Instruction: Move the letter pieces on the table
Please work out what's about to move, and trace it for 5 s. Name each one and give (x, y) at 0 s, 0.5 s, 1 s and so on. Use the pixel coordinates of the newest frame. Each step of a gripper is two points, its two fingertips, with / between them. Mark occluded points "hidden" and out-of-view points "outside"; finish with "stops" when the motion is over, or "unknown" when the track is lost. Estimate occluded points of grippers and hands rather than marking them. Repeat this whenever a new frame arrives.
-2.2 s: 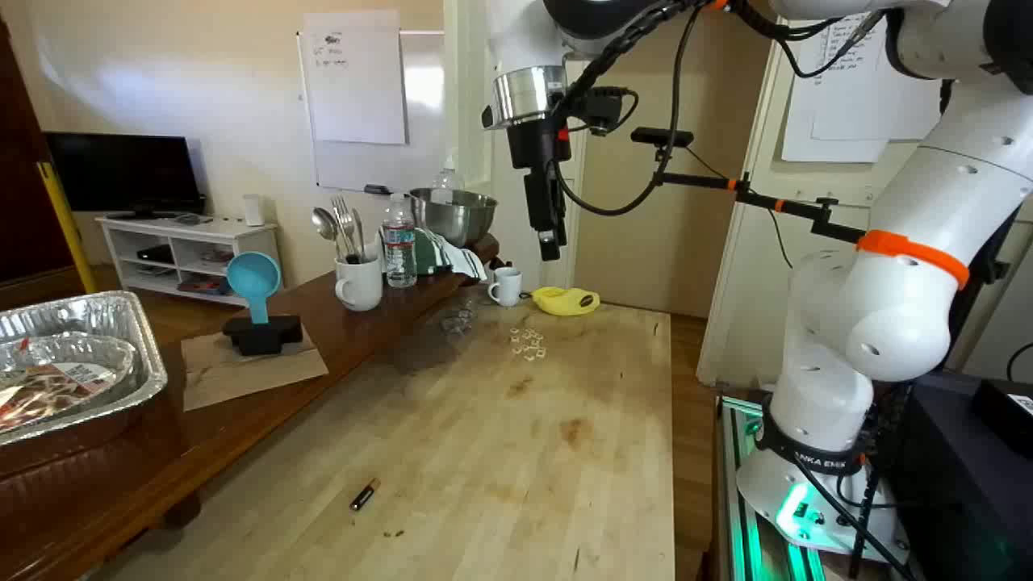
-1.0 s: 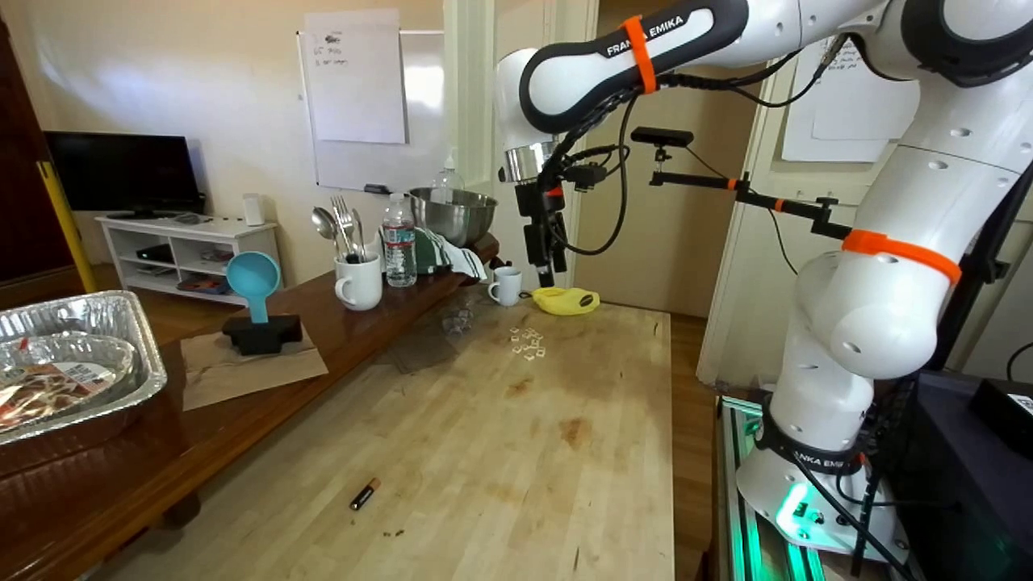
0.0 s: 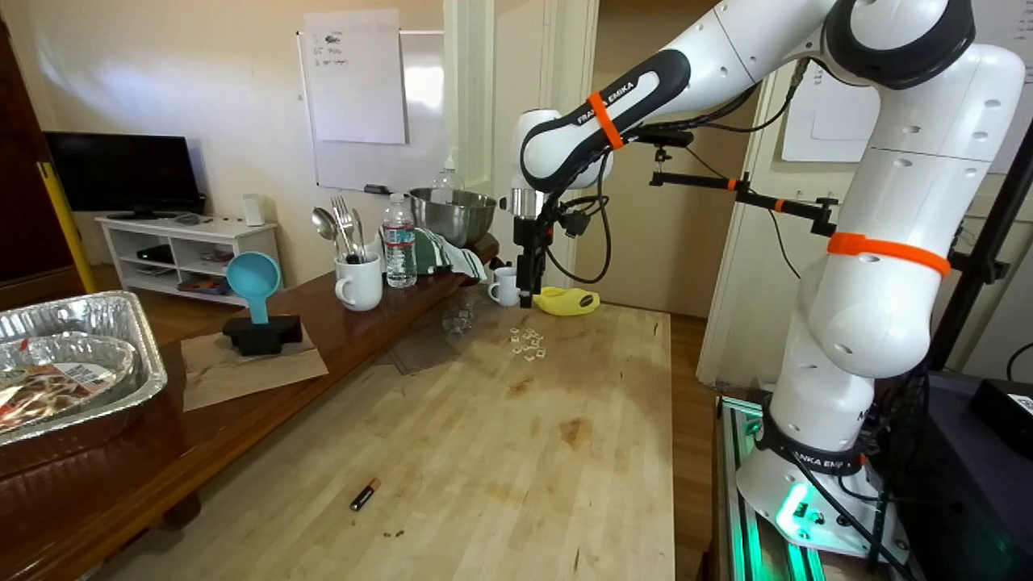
small cream letter tile: (516, 350) (516, 350) (516, 350) (516, 350) (516, 350) (516, 350) (516, 350) (516, 351) (512, 355) (507, 362) (505, 373)
gripper: (536, 294)/(528, 307) (523, 288)/(515, 304) (519, 304)/(514, 322) (519, 323)/(516, 335) (517, 337)/(517, 337) (520, 339)/(520, 339) (519, 343)/(519, 343) (517, 346)/(517, 347) (513, 349)/(513, 349) (508, 358)/(508, 358) (507, 369)/(507, 369)

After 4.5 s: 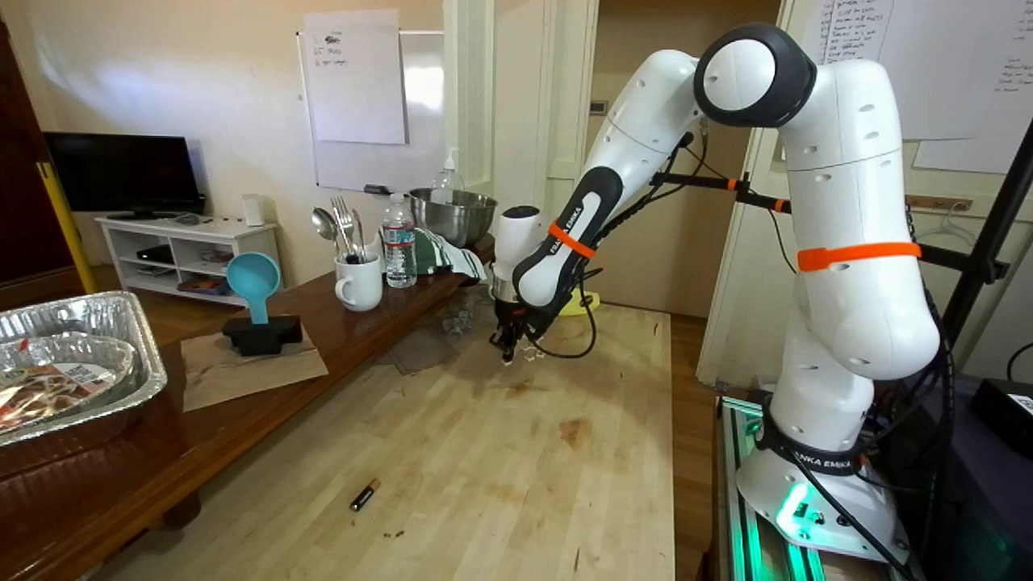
small cream letter tile: (525, 347) (525, 347) (525, 347) (525, 347) (525, 347) (525, 347) (525, 347) (524, 347) (522, 348) (514, 352) (501, 359)
gripper: (508, 358)/(508, 358) (508, 369)/(507, 369) (510, 374)/(510, 375) (509, 374)/(509, 374) (505, 353)/(504, 353) (516, 337)/(516, 337) (519, 334)/(519, 334) (527, 342)/(526, 342) (525, 343)/(525, 343) (514, 347)/(513, 347) (501, 355)/(500, 355)

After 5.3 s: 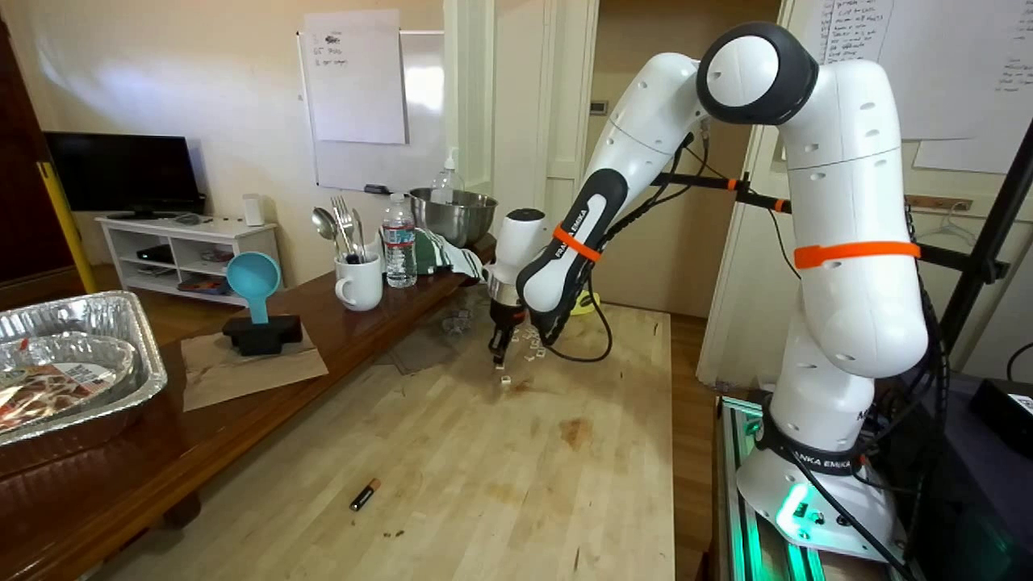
gripper: (499, 361)/(499, 362) (500, 367)/(500, 367) (502, 370)/(502, 370) (502, 370)/(502, 370) (502, 370)/(502, 371) (502, 366)/(502, 367) (502, 353)/(502, 354) (522, 330)/(522, 330) (536, 330)/(536, 331) (538, 340)/(538, 340) (537, 344)/(537, 345)

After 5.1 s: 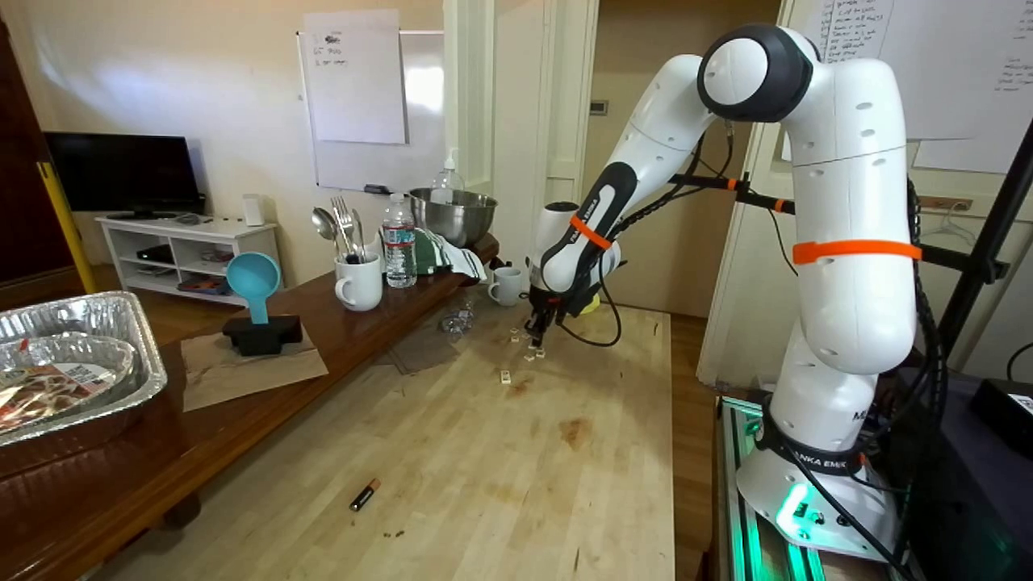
small cream letter tile: (534, 345) (530, 347) (528, 347) (524, 348) (516, 352) (509, 355) (505, 359) (504, 364) stops
gripper: (537, 344)/(537, 344) (533, 344)/(533, 344) (531, 344)/(531, 344) (528, 341)/(528, 341) (527, 341)/(527, 342) (515, 348)/(515, 348) (503, 356)/(503, 357) (501, 362)/(501, 362) stops

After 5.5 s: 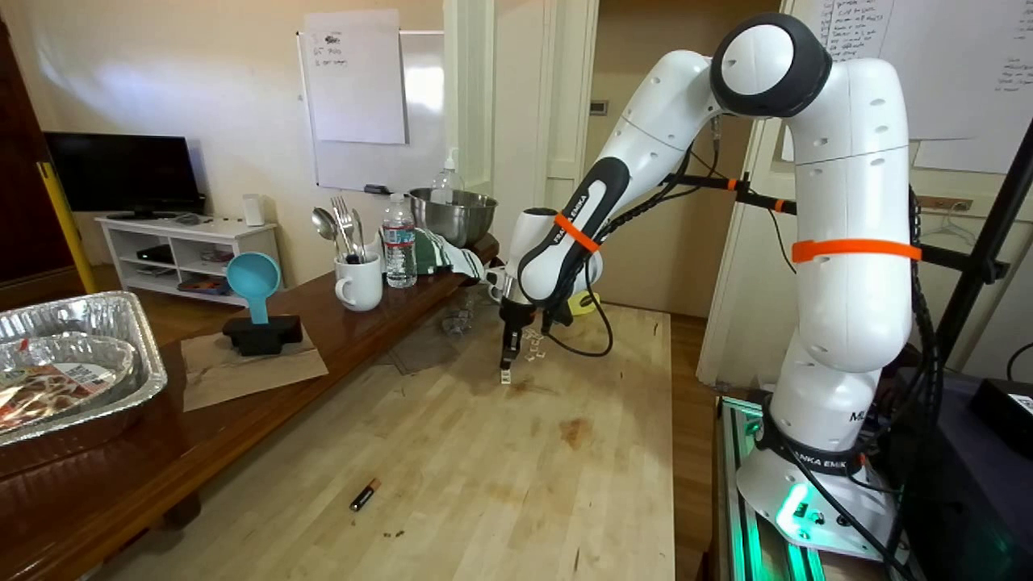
gripper: (505, 367)/(505, 367) (505, 367)/(505, 367) (506, 366)/(506, 366) (505, 359)/(505, 360) (513, 344)/(513, 345) (531, 330)/(531, 330) (538, 333)/(538, 333) (538, 336)/(537, 336) stops

